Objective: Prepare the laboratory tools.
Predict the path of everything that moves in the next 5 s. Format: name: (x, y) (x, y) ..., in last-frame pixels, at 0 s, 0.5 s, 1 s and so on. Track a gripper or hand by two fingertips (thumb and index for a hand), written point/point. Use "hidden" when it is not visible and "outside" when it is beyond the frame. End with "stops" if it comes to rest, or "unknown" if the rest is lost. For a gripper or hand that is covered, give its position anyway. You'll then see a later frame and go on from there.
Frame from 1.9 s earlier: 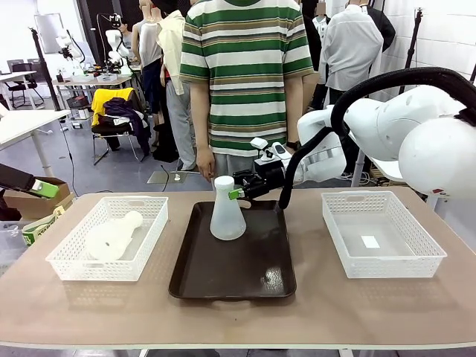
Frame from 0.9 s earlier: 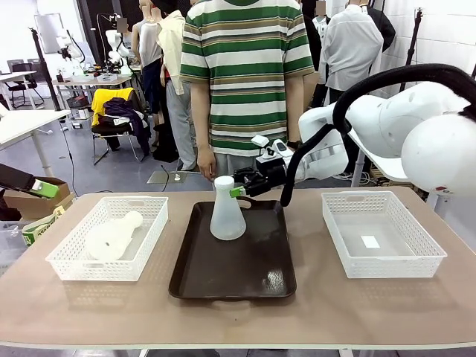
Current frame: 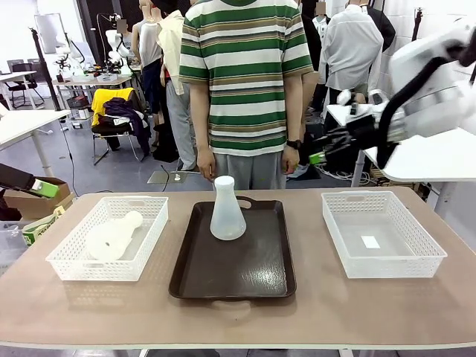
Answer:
hand on the left: (213, 176)/(209, 181) (211, 176)/(207, 181) (182, 163)/(169, 171) (158, 161)/(140, 170) (146, 165)/(129, 178) (146, 168)/(131, 184) (150, 168)/(134, 183) (162, 161)/(144, 173) (164, 159)/(146, 170) (160, 160)/(142, 172) (160, 161)/(142, 174)
hand on the right: (283, 170)/(286, 174) (283, 170)/(286, 174) (283, 170)/(286, 174) (281, 168)/(283, 173) (267, 170)/(269, 175) (268, 171)/(270, 176) (275, 172)/(277, 177) (293, 172)/(295, 177) (302, 171)/(305, 176) (290, 172)/(293, 178) (287, 171)/(289, 176)
robot's left gripper: (55, 193)/(45, 192) (55, 193)/(45, 192) (55, 193)/(45, 192) (55, 193)/(45, 192) (55, 193)/(45, 192) (55, 193)/(45, 192) (55, 193)/(45, 192) (72, 185)/(54, 184) (104, 185)/(76, 182) (125, 198)/(100, 193) (136, 212)/(113, 206)
robot's right gripper: (313, 147)/(309, 160) (354, 160)/(344, 173) stops

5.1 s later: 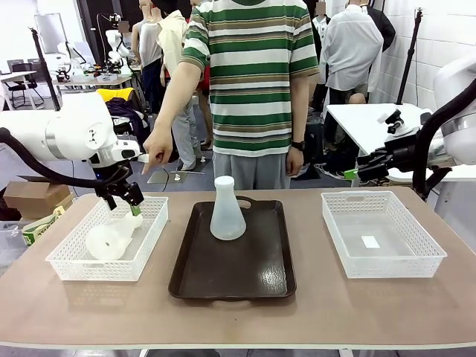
hand on the left: (160, 161)/(142, 174) (189, 167)/(183, 173) (210, 172)/(207, 176) (213, 174)/(209, 178) (212, 174)/(209, 178) (214, 174)/(211, 179) (215, 174)/(211, 179) (214, 174)/(211, 179) (208, 175)/(205, 180) (198, 176)/(196, 181) (189, 177)/(186, 181)
hand on the right: (287, 171)/(289, 176) (286, 171)/(288, 176) (284, 171)/(286, 176) (282, 172)/(285, 177) (284, 173)/(286, 177) (284, 173)/(286, 178) (284, 173)/(286, 178) (283, 171)/(285, 176) (276, 168)/(279, 176) (264, 164)/(271, 176) (253, 161)/(263, 176)
robot's left gripper: (137, 214)/(115, 209) (142, 221)/(121, 215) (143, 225)/(122, 219) (142, 226)/(126, 221) stops

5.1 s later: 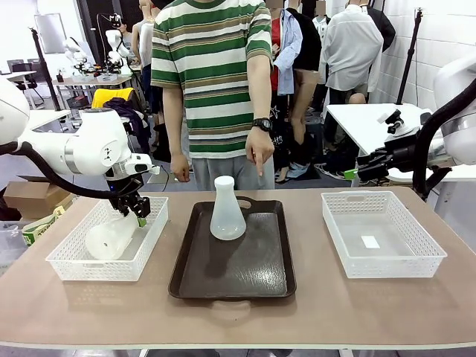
translucent white conical flask: (112, 237) (109, 229) (107, 222) (114, 210) (122, 196) (120, 197) (151, 195) (162, 198) (183, 219) (201, 226) (215, 235)
hand on the left: (187, 177)/(184, 181) (197, 175)/(194, 180) (207, 174)/(204, 178) (212, 173)/(208, 177) (212, 173)/(208, 177) (212, 173)/(208, 177) (213, 173)/(209, 177) (215, 173)/(211, 178) (217, 174)/(213, 178) stops
hand on the right: (251, 160)/(261, 176) (257, 159)/(265, 175) (262, 157)/(269, 173) (265, 155)/(271, 170) (266, 154)/(271, 168) (265, 155)/(270, 169) (267, 159)/(272, 170) (280, 171)/(283, 176) (288, 168)/(290, 172) (287, 170)/(289, 175) (286, 173)/(289, 178)
robot's left gripper: (143, 225)/(130, 221) (143, 225)/(130, 221) (145, 215)/(132, 209) (150, 188)/(139, 178) (165, 184)/(165, 168) (136, 190)/(149, 170) (159, 177)/(173, 160) (161, 173)/(175, 157) (185, 202)/(200, 185) (203, 198)/(216, 180) (215, 215)/(228, 199)

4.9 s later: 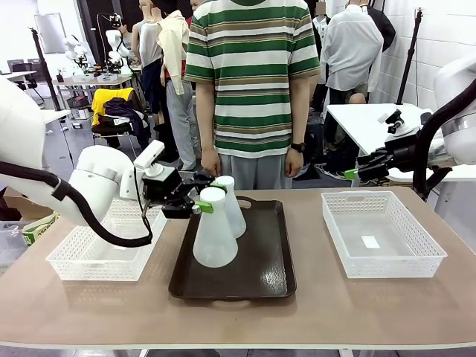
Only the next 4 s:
translucent white conical flask: (215, 232) (216, 245) (216, 247) (215, 252) stops
robot's left gripper: (214, 209)/(226, 193) (217, 222)/(230, 206) (217, 224)/(230, 208) (214, 227)/(231, 205) (210, 227)/(230, 204) (207, 230)/(228, 212) (203, 232)/(225, 214) stops

